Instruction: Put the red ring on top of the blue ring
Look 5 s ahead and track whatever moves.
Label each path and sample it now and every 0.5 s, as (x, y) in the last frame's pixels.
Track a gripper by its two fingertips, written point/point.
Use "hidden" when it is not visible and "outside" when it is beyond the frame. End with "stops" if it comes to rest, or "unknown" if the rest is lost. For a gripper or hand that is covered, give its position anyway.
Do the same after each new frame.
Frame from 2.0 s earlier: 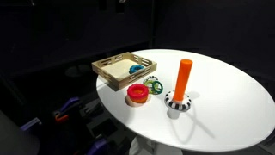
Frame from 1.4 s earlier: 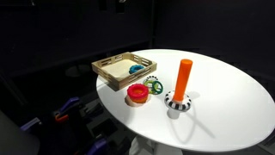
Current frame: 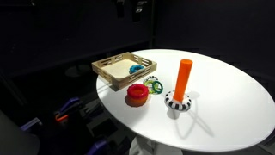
red ring: (138, 91) (138, 91) (138, 91) (138, 91) (138, 91) (138, 91) (138, 91) (138, 91) (139, 91) (141, 84) (137, 75)
gripper: (136, 21)/(122, 18) (147, 42)/(135, 36) (148, 51)/(137, 44) (147, 59)/(136, 51) (146, 81)/(137, 70) (145, 97)/(139, 84) (143, 106)/(137, 92) (143, 106)/(138, 96) (145, 100)/(142, 96) (145, 92)/(143, 89) (140, 81)/(138, 77)

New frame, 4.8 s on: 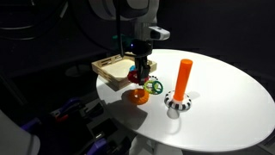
red ring: (138, 77) (136, 72) (135, 70) (135, 69) (136, 66) (135, 63) (136, 65) (136, 65) stops
gripper: (141, 85)/(139, 81) (139, 78)/(137, 76) (139, 79)/(137, 76) (138, 77)/(136, 74) (140, 71)/(137, 69) (139, 68)/(136, 66) (139, 69)/(136, 67) (142, 69)/(137, 65) (143, 67)/(136, 62) (145, 60)/(137, 56) (143, 54)/(133, 49)

